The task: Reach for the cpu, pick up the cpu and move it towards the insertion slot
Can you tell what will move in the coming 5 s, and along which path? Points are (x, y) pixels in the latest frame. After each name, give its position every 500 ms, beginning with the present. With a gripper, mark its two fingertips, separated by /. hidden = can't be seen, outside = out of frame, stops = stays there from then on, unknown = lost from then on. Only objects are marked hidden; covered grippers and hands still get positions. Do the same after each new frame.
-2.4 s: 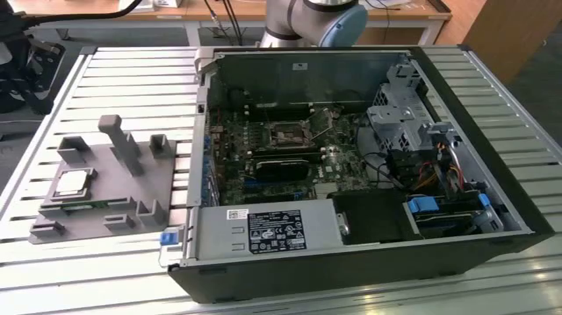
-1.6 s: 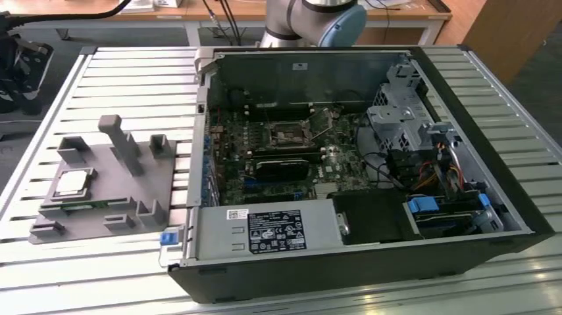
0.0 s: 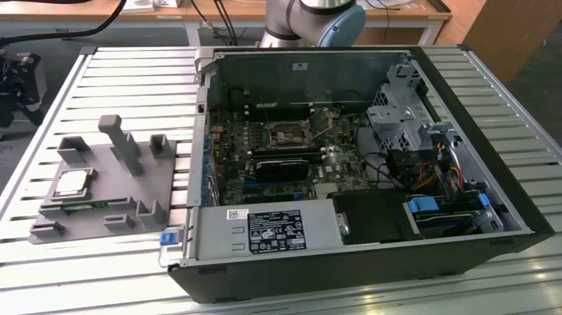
gripper: (41, 118)/(14, 119) (50, 122)/(9, 124) (58, 124)/(5, 127) (62, 129)/(8, 132) (64, 134)/(11, 137) (65, 139)/(13, 142) (67, 143)/(16, 147) (69, 148)/(19, 151) (72, 151)/(22, 155) (75, 155)/(26, 159) (78, 159)/(30, 162)

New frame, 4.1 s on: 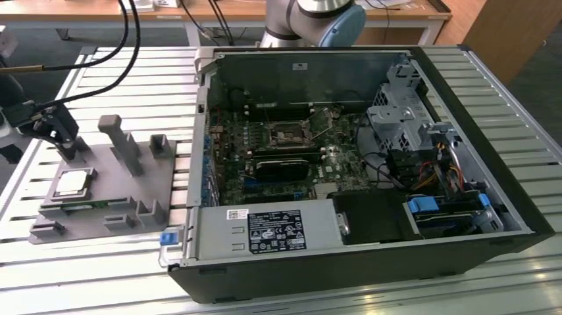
gripper: (73, 152)/(23, 156) (76, 156)/(27, 159) (78, 159)/(30, 163) (81, 163)/(34, 166) (84, 166)/(37, 169) (86, 169)/(41, 173) (89, 172)/(44, 176) (90, 173)/(46, 176) (93, 174)/(49, 178) stops

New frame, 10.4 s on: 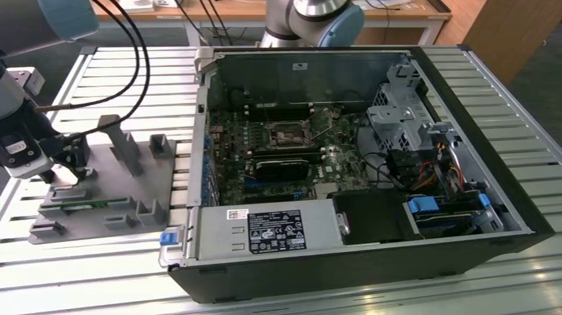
silver square CPU: (64, 175) (61, 173) (59, 171) (57, 169) (55, 168) (53, 166) (52, 165) (51, 164) (50, 163) stops
gripper: (84, 175)/(57, 177) (82, 172)/(54, 175) (80, 170)/(52, 172) (78, 167)/(50, 170) (76, 166)/(48, 168) (76, 165)/(47, 167) (75, 164)/(46, 167) (74, 163)/(45, 166) (73, 162)/(44, 165) (72, 160)/(42, 163) (70, 158)/(41, 161)

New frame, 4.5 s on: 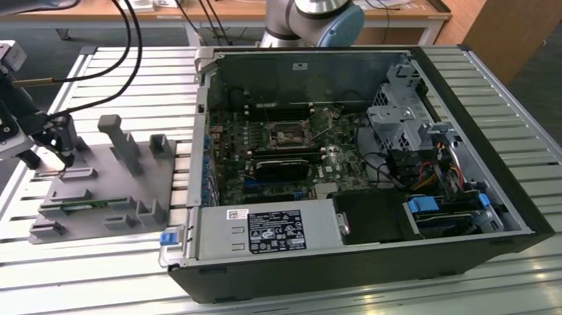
silver square CPU: (49, 162) (48, 160) (46, 159) (45, 158) (44, 157) (43, 155) stops
gripper: (72, 160)/(42, 163) (70, 158)/(41, 161) (69, 157)/(39, 159) (68, 155)/(38, 158) (67, 155)/(37, 157) (66, 154)/(36, 156) (65, 153)/(35, 155) stops

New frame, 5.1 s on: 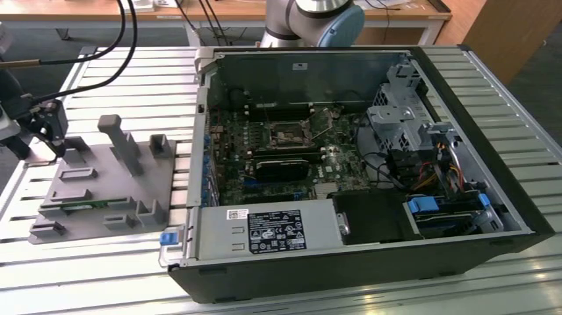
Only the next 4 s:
silver square CPU: (40, 152) (39, 151) (37, 150) (36, 149) (35, 147) (34, 146) (31, 143) (28, 140) (23, 136)
gripper: (63, 150)/(32, 153) (62, 149)/(31, 152) (61, 148)/(30, 150) (60, 147)/(29, 149) (59, 146)/(28, 148) (58, 144)/(26, 147) (56, 142)/(24, 144) (53, 138)/(20, 140) (49, 133)/(16, 136)

